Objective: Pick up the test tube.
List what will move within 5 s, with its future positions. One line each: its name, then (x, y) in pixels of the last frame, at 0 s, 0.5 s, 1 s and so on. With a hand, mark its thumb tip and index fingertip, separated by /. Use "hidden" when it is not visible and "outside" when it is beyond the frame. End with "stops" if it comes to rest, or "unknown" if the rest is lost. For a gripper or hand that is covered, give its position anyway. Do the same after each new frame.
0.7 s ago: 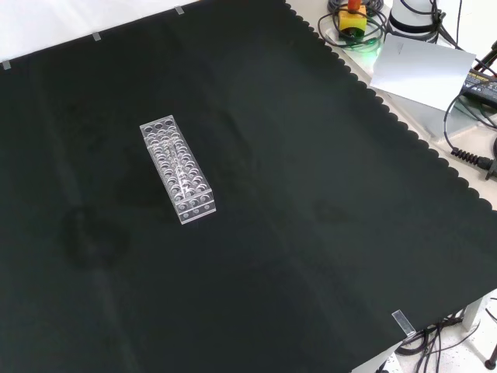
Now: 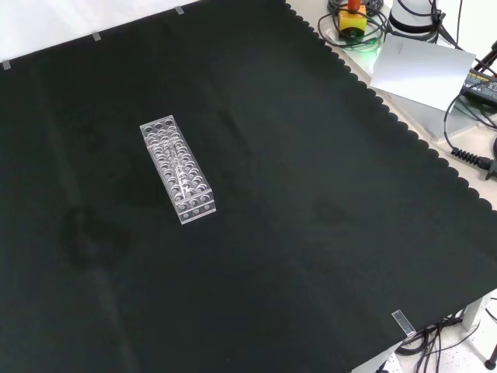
white five-fingered robot hand: outside outside outside (220, 60)/(149, 57) (205, 95)/(138, 98) (201, 119)/(140, 126) (199, 132)/(145, 143) (198, 142)/(151, 153) (195, 151)/(156, 159) (191, 152)/(159, 159) (186, 152)/(162, 158)

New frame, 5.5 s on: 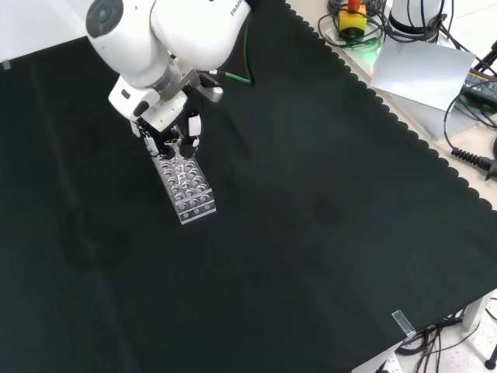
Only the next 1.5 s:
clear glass test tube: (179, 168) (172, 157) (164, 137) (155, 117)
white five-fingered robot hand: (186, 153)/(169, 155) (178, 145)/(161, 145) (172, 126)/(153, 125) (165, 108)/(146, 105)

